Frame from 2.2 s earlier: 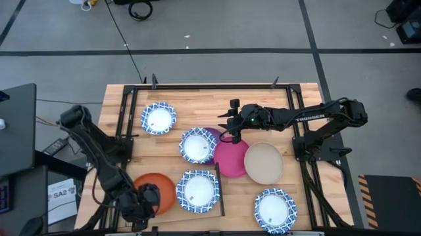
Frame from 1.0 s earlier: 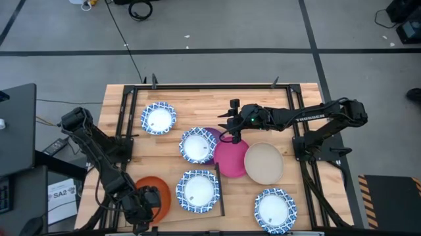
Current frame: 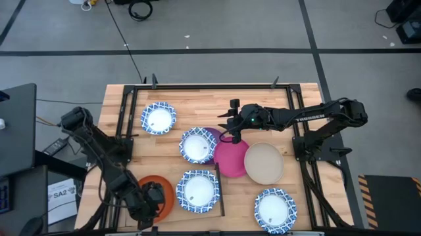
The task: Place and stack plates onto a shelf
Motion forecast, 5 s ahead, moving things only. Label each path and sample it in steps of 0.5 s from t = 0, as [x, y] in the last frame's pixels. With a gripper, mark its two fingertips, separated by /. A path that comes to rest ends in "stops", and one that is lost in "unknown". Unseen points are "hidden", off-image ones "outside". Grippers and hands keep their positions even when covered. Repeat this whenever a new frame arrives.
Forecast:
robot's left gripper: [159, 211]/[159, 217] [171, 195]/[171, 201] [184, 168]/[185, 172] [188, 146]/[191, 149] [182, 130]/[186, 132] [180, 129]/[184, 133] [175, 132]/[182, 136] [177, 133]/[184, 137] [181, 137]/[188, 140] [182, 139]/[187, 142] [183, 140]/[185, 141]

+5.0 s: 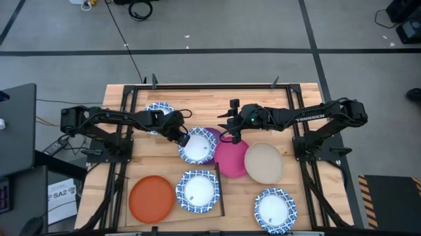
blue patterned paper plate: [197, 146] [196, 144] [194, 142] [195, 140] [189, 169] [188, 185] [192, 189] [197, 189] [197, 190] stops
robot's left gripper: [183, 140]/[185, 141] [184, 140]/[184, 141] [183, 135]/[183, 135] [183, 132]/[184, 132] [180, 156]/[180, 157] [180, 170]/[181, 171] [184, 173]/[185, 174] [190, 175]/[191, 175] [191, 175]/[191, 176] stops

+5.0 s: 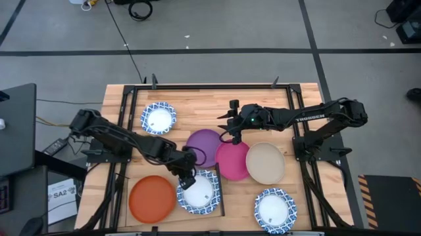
beige plate: [265, 163] [265, 163] [265, 163] [265, 163] [265, 163] [265, 163] [265, 163] [265, 163] [264, 164] [259, 166] [256, 166]
robot's left gripper: [189, 175]/[191, 179] [180, 170]/[182, 175] [178, 155]/[179, 161] [184, 141]/[185, 147] [189, 133]/[190, 138] stops
robot's right gripper: [218, 125]/[217, 118] [219, 125]/[218, 118] [235, 127]/[235, 120] [252, 129]/[253, 123] [262, 140]/[262, 133] [258, 143]/[258, 137] [257, 146]/[257, 140] [257, 149]/[258, 143] [258, 148]/[258, 144] stops

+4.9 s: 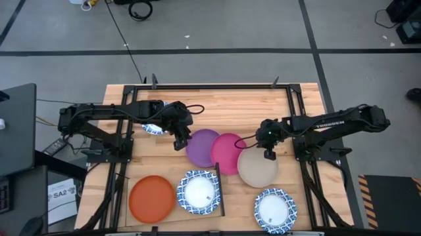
beige plate: [257, 167] [250, 162] [239, 149] [230, 116] [227, 94] [226, 91] [225, 88] [223, 89] [221, 92] [220, 96] [214, 104]
robot's left gripper: [190, 132]/[192, 138] [190, 132]/[192, 138] [194, 131]/[195, 136] [203, 115]/[205, 120] [202, 91]/[206, 96] [201, 89]/[205, 94] [201, 85]/[205, 90] [200, 83]/[201, 84] [200, 83]/[201, 84] [200, 85]/[200, 85] [196, 91]/[196, 92]
robot's right gripper: [257, 147]/[257, 146] [251, 143]/[251, 142] [243, 127]/[243, 126] [245, 98]/[245, 97] [246, 83]/[246, 83] [246, 79]/[246, 79] [246, 80]/[246, 79] [244, 80]/[244, 80] [239, 85]/[241, 83] [234, 93]/[239, 87] [236, 94]/[243, 83]

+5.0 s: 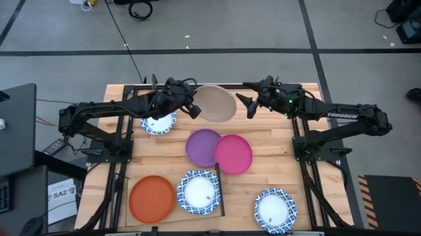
beige plate: [214, 104] [210, 120] [186, 155] [163, 186] [147, 195] [146, 197] [147, 197] [149, 198] stops
robot's left gripper: [196, 91]/[196, 92] [194, 105]/[195, 105] [181, 137]/[181, 138] [160, 164]/[160, 165] [147, 171]/[147, 171] [148, 171]/[148, 171] [152, 173]/[152, 173] [155, 174]/[155, 175] [156, 174]/[156, 175] [158, 171]/[156, 176] [165, 159]/[163, 168]
robot's right gripper: [236, 94]/[243, 83] [241, 96]/[248, 86] [242, 101]/[249, 90] stops

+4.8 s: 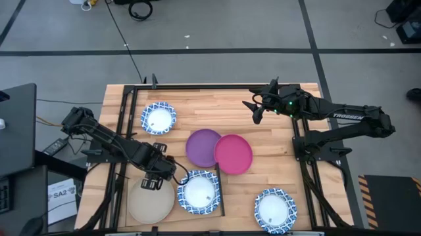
robot's left gripper: [161, 165]/[159, 173] [168, 150]/[167, 159] [168, 136]/[168, 143] [174, 120]/[176, 127] [173, 116]/[177, 122] [171, 123]/[174, 129] [171, 120]/[175, 126] [172, 119]/[176, 125] [171, 121]/[174, 127] [169, 123]/[169, 123] [167, 122]/[167, 122]

